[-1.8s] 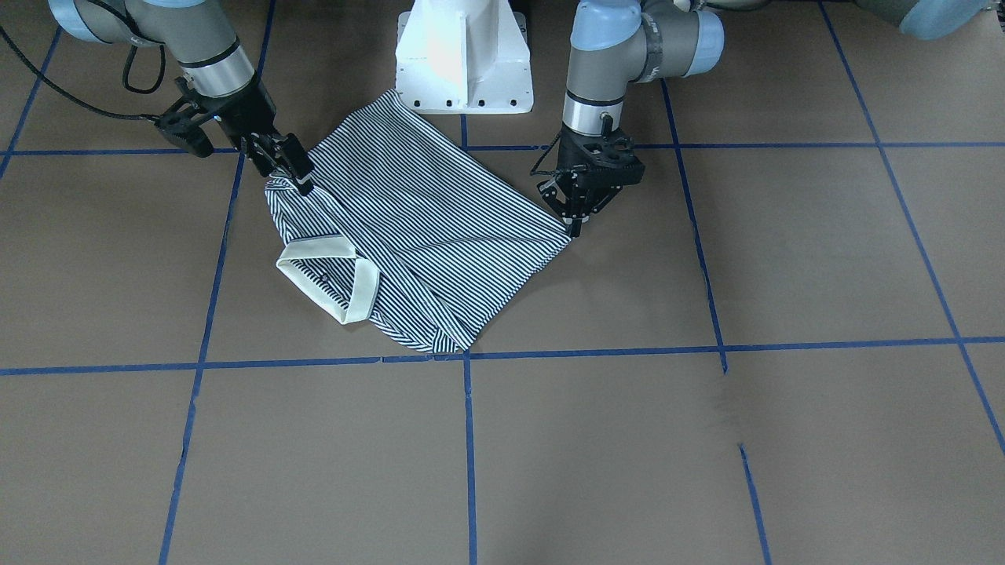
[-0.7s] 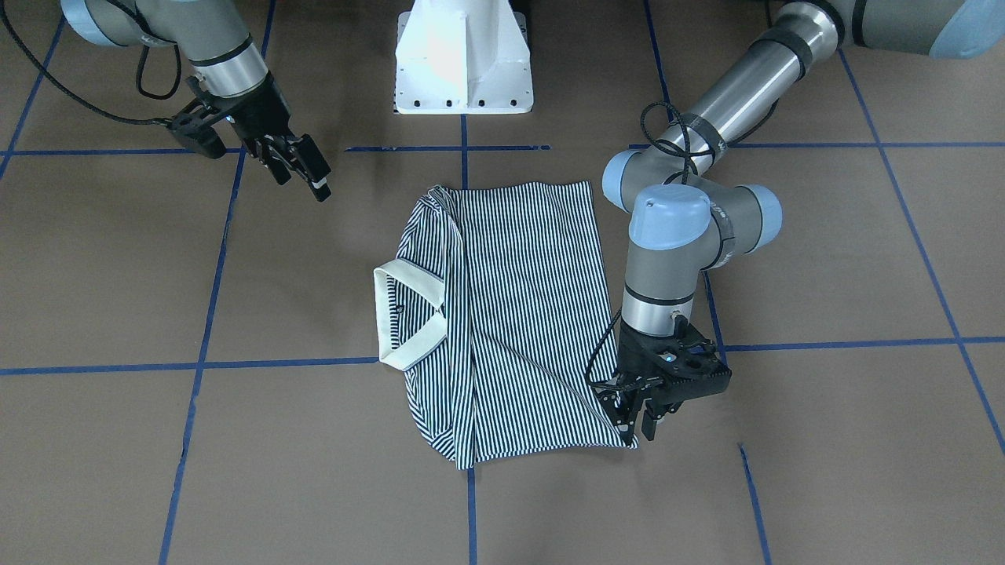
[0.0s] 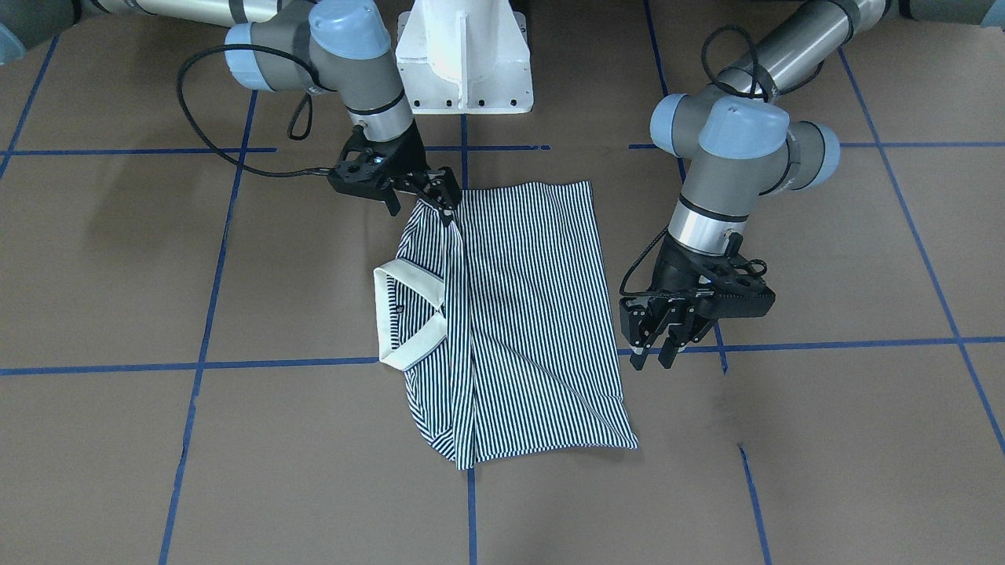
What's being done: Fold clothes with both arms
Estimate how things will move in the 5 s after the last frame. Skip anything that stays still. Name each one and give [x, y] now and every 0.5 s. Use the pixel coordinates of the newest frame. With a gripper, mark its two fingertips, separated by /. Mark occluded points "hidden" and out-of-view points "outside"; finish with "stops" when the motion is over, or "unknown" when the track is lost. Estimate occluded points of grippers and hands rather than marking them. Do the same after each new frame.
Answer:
robot's left gripper: [662, 370]/[635, 372] [662, 366]/[634, 368] [662, 365]/[634, 367] [661, 365]/[633, 367] [661, 365]/[633, 366] [657, 355]/[629, 357] [653, 346]/[625, 347] [650, 343]/[622, 344] [648, 340]/[620, 341] stops
robot's right gripper: [447, 223]/[399, 214] [468, 211]/[416, 216] [467, 210]/[417, 218] [454, 212]/[405, 222] [396, 202]/[345, 213] [425, 208]/[374, 220] [473, 236]/[422, 246] [465, 255]/[413, 264] [457, 259]/[406, 267] [424, 261]/[371, 269] [398, 253]/[345, 262]

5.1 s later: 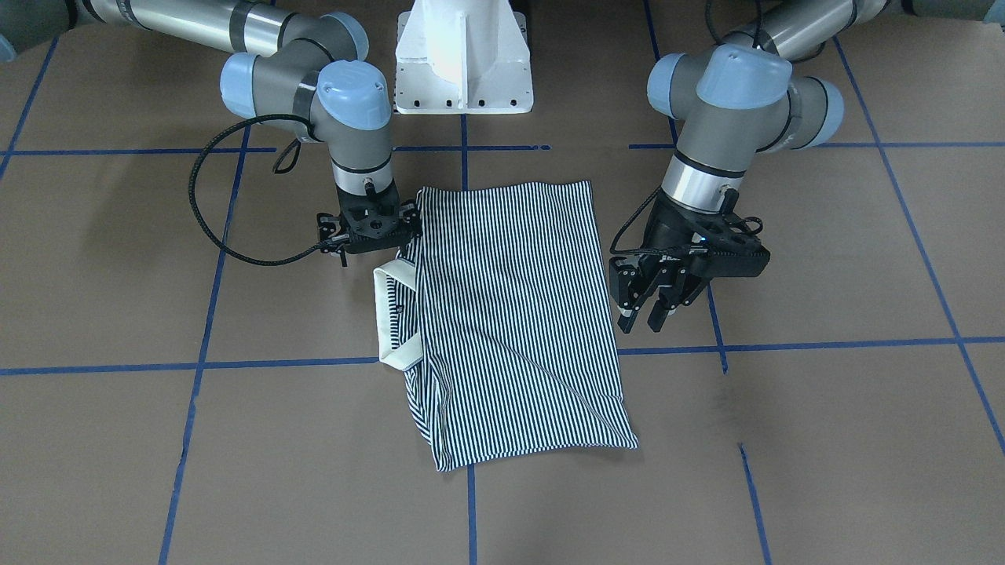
robot's left gripper: [651, 333]/[623, 334] [651, 333]/[623, 333] [652, 333]/[623, 333] [652, 333]/[623, 333] [651, 332]/[623, 333] [648, 319]/[620, 319] [641, 307]/[615, 308] [642, 302]/[612, 305] [654, 290]/[601, 294] [658, 285]/[606, 288] [660, 283]/[608, 285]
robot's right gripper: [403, 255]/[349, 265] [440, 295]/[383, 302] [457, 354]/[398, 357] [417, 402]/[355, 407] [434, 381]/[372, 383] [449, 293]/[400, 284] [453, 224]/[422, 212] [452, 209]/[422, 195] [444, 210]/[416, 195] [437, 212]/[411, 198] [435, 213]/[413, 201]

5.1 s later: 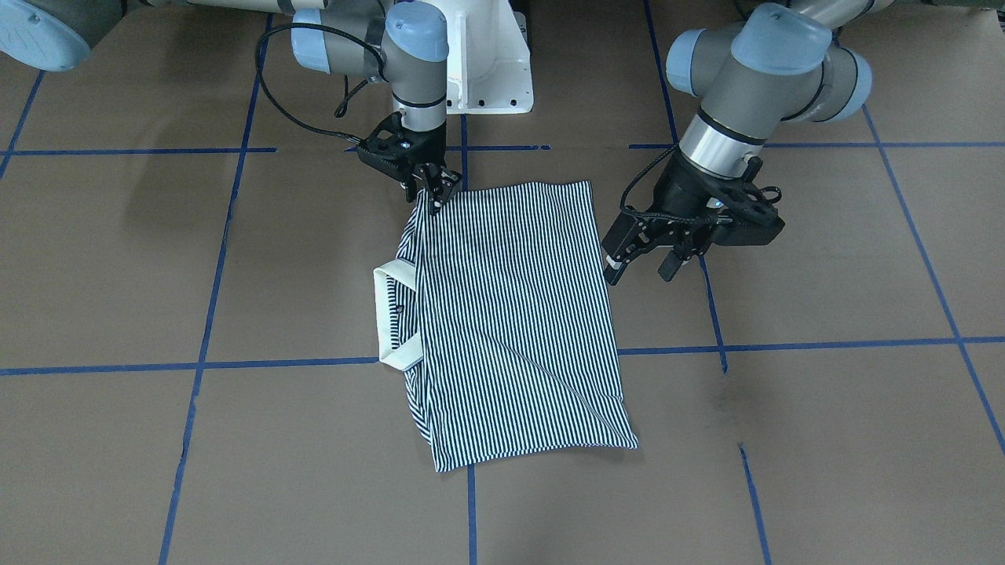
striped shirt with white collar: [510, 325] [510, 325] [510, 325] [509, 324] [505, 320] [501, 315] [499, 314] [499, 314] [495, 301] [490, 286] [485, 275]
robot's left gripper: [661, 282]/[609, 284] [663, 278]/[612, 280] [662, 276]/[611, 277] [620, 241]/[572, 242] [588, 194]/[544, 198] [587, 183]/[549, 190] [585, 181]/[556, 188] [583, 179]/[556, 185] [581, 181]/[559, 186] [567, 179]/[566, 179] [559, 126]/[558, 126]
robot's right gripper: [435, 213]/[413, 201] [435, 213]/[416, 202] [429, 206]/[428, 205] [429, 196]/[428, 195] [419, 187]/[417, 186] [418, 187]/[416, 186] [419, 186]/[417, 185] [419, 186]/[417, 185] [419, 186]/[418, 185] [418, 186]/[416, 185] [400, 145]/[398, 144]

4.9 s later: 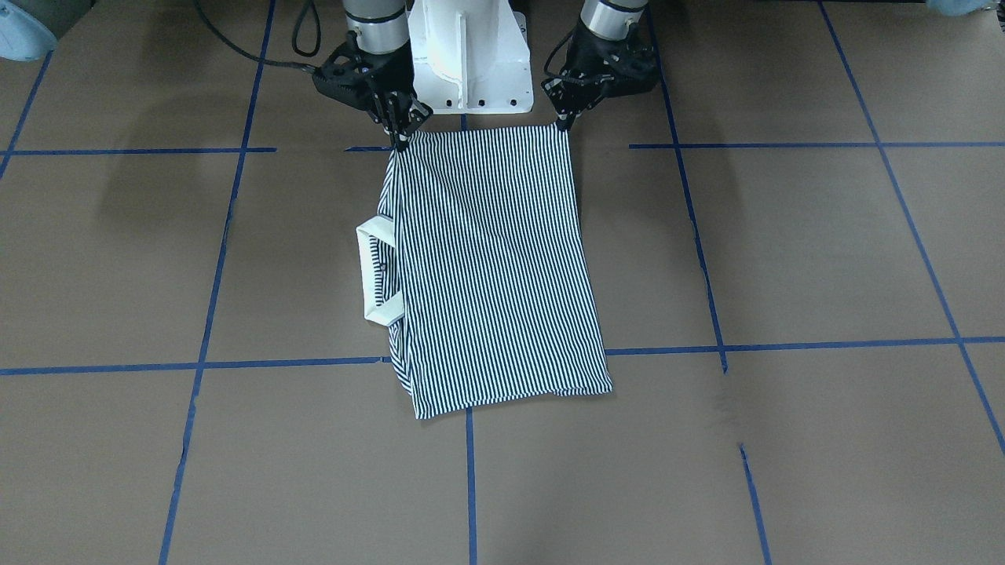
striped shirt with white collar: [485, 273] [485, 290] [485, 304] [486, 310] [487, 316] stops
robot's left gripper: [560, 135]/[559, 135] [556, 157]/[555, 158] [591, 240]/[590, 240] [593, 317]/[592, 317] [623, 385]/[599, 390] [591, 350]/[565, 354] [520, 290]/[520, 290] [511, 310]/[511, 310] [546, 395]/[546, 395] [559, 422]/[559, 422] [585, 366]/[584, 366]
robot's right gripper: [404, 153]/[402, 152] [403, 177]/[401, 177] [421, 270]/[419, 269] [431, 353]/[427, 350] [432, 423]/[403, 399] [423, 413]/[377, 380] [413, 404]/[367, 374] [411, 402]/[365, 372] [402, 395]/[357, 365] [412, 384]/[366, 356] [469, 348]/[423, 328]

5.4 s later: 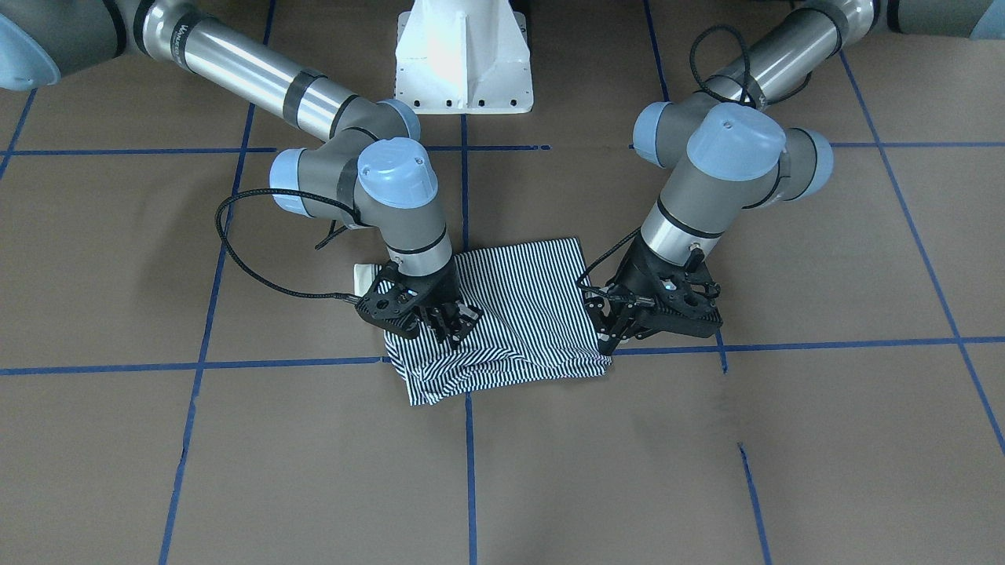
robot's left gripper: [601, 356]/[601, 355] [603, 355]/[602, 355] [603, 355]/[602, 355] [603, 355]/[603, 355] [604, 355]/[603, 354] [604, 354]/[603, 354] [605, 354]/[603, 354] [612, 365]/[607, 364] [644, 368]/[639, 367] [799, 375]/[786, 371] [1002, 348]/[967, 337]
robot's right gripper: [458, 346]/[444, 340] [440, 363]/[435, 361] [453, 370]/[425, 357] [447, 379]/[418, 365] [426, 380]/[426, 380] [417, 389]/[417, 389] [420, 403]/[397, 392] [416, 412]/[365, 388] [310, 397]/[257, 378] [105, 387]/[40, 386] outside

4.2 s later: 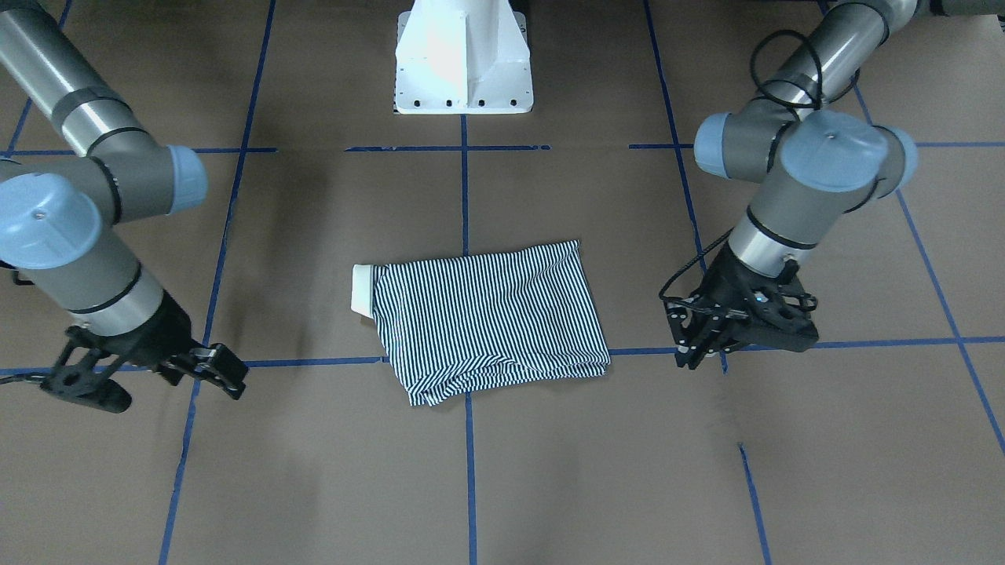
robot's left gripper: [685, 370]/[679, 368] [876, 371]/[856, 365] outside outside outside outside outside outside outside stops
robot's right gripper: [245, 394]/[189, 382] [23, 373]/outside outside outside stops

